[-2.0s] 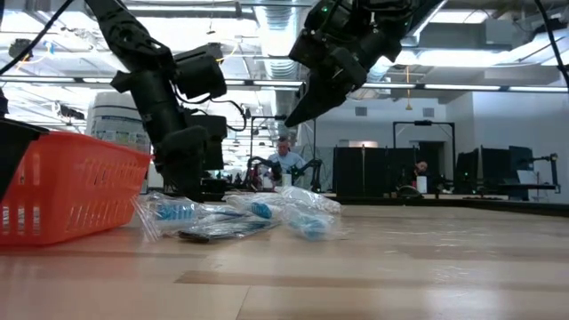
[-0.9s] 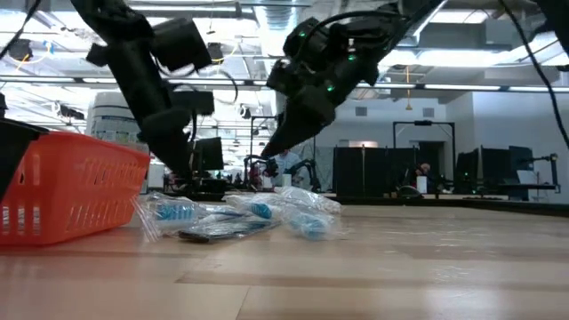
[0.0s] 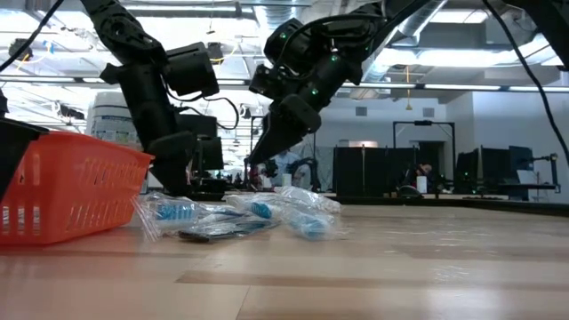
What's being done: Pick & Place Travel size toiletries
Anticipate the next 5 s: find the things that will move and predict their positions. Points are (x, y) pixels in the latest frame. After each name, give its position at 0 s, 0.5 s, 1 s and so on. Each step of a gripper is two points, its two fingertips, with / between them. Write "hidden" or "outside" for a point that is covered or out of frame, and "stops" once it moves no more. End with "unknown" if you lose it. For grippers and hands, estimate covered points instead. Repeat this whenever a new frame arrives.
robot's left gripper: (184, 203)/(184, 203) (174, 210)/(174, 210) (173, 212)/(173, 212) (174, 212)/(174, 212) (181, 202)/(181, 202) (189, 202)/(189, 202) (190, 201)/(190, 201) (192, 198)/(192, 198) (204, 160)/(204, 160) stops
robot's right gripper: (252, 162)/(250, 161) (251, 162)/(250, 161) (260, 171)/(258, 168) (259, 175)/(258, 171) (255, 173)/(254, 169) (252, 190)/(252, 187) (254, 217)/(254, 217) (257, 214)/(257, 214) (254, 195)/(254, 195) (245, 187)/(245, 187) (245, 186)/(245, 186)

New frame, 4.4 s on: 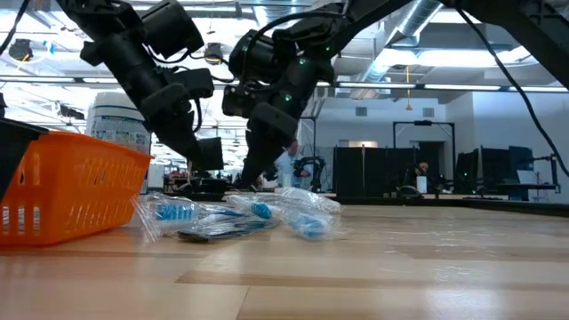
robot's right gripper: (243, 185)/(243, 185) (240, 182)/(240, 182) (245, 193)/(245, 193) (248, 199)/(248, 199) (244, 197)/(244, 197) (245, 197)/(245, 197) (244, 203)/(244, 203) (253, 209)/(253, 209) (245, 204)/(245, 204) (250, 207)/(250, 207) (240, 191)/(240, 191)

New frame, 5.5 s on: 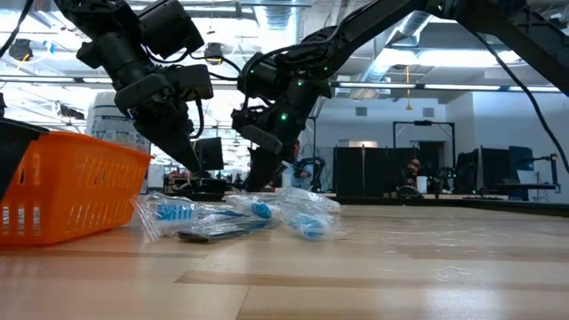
robot's left gripper: (198, 170)/(198, 170) (198, 170)/(198, 170) (198, 169)/(198, 169) (199, 169)/(199, 169) (199, 169)/(199, 169) (199, 169)/(199, 169) (199, 169)/(199, 169) (203, 170)/(203, 170) (214, 193)/(213, 201) (216, 191)/(215, 200) (215, 184)/(216, 192)
robot's right gripper: (251, 193)/(252, 193) (254, 197)/(259, 196) (252, 197)/(255, 196) (253, 207)/(258, 206) (248, 202)/(252, 200) (251, 202)/(255, 201) (251, 205)/(255, 203) (254, 206)/(258, 204) stops

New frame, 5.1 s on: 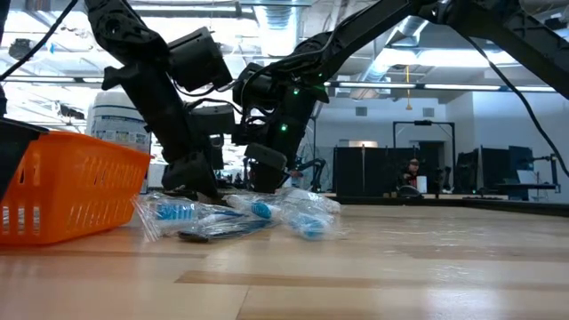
dark comb in clear wrapper: (222, 205) (222, 205) (222, 205) (222, 205) (222, 205) (188, 174) (130, 127) (52, 76) hidden hidden hidden
robot's left gripper: (215, 184)/(216, 192) (219, 192)/(220, 200) (225, 191)/(226, 199) (227, 192)/(228, 197) (227, 195)/(227, 195) (203, 179)/(203, 179) (142, 121)/(142, 121) outside outside outside outside
robot's right gripper: (256, 207)/(260, 205) (259, 208)/(263, 206) (254, 207)/(257, 205) (253, 207)/(256, 205) (254, 207)/(257, 205) (257, 207)/(264, 203) (257, 207)/(264, 202) (256, 207)/(263, 202) (250, 207)/(258, 201) (238, 202)/(247, 197) (238, 202)/(248, 197)

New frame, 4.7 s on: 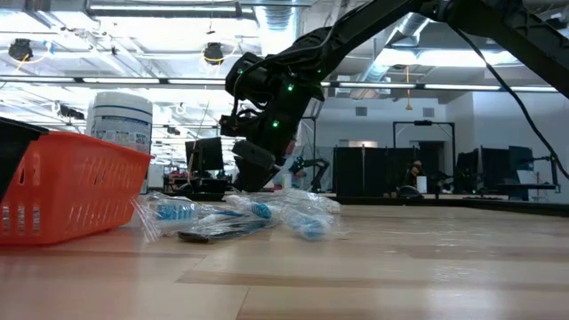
wrapped blue and white toothbrush: (300, 202) (300, 202) (300, 202) (300, 202) (316, 208) stops
robot's left gripper: outside outside (39, 41)/(33, 30) (130, 77)/(133, 75) (148, 101)/(151, 101) (169, 145)/(171, 147) (190, 170)/(188, 167) (176, 220)/(176, 220) (167, 195)/(167, 195) (159, 209)/(159, 209) (151, 212)/(151, 212)
robot's right gripper: (238, 202)/(248, 197) (239, 202)/(247, 197) (239, 202)/(247, 196) (227, 204)/(235, 198) (224, 183)/(233, 181) (249, 175)/(244, 174) (246, 181)/(245, 181) (243, 179)/(241, 180) stops

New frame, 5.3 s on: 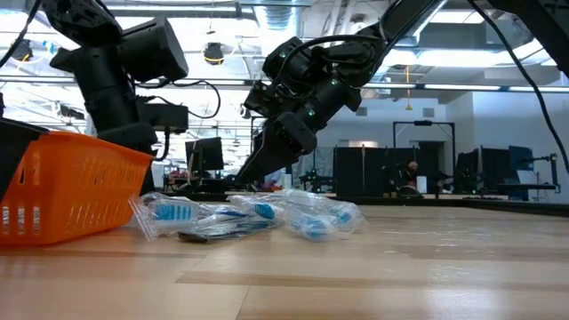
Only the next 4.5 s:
wrapped blue and white toothbrush: (289, 217) (289, 217) (289, 217) (289, 217) (260, 204) (144, 151) (144, 151) (142, 150) (139, 150) (130, 187)
wrapped blue and white toothbrush: (192, 216) (192, 216) (192, 216) (192, 216) (193, 216) (199, 218) (200, 218) (205, 219) (210, 221) (220, 221)
black comb in clear wrapper: (226, 230) (226, 230) (226, 230) (226, 230) (231, 230) (251, 231) (252, 231) (259, 232) (265, 233) (275, 235)
robot's left gripper: (152, 206)/(152, 206) (165, 154)/(165, 153) (168, 132)/(168, 131) (154, 117)/(154, 117) (158, 110)/(158, 109) (157, 107)/(157, 106) (157, 107)/(157, 107) stops
robot's right gripper: (241, 180)/(238, 179) (240, 179)/(238, 180) (227, 173)/(216, 168) (215, 162)/(204, 154) (198, 179)/(189, 172) (196, 222)/(188, 215) (202, 222)/(201, 221) (221, 211)/(220, 210) (211, 198)/(210, 197) (226, 179)/(223, 179)

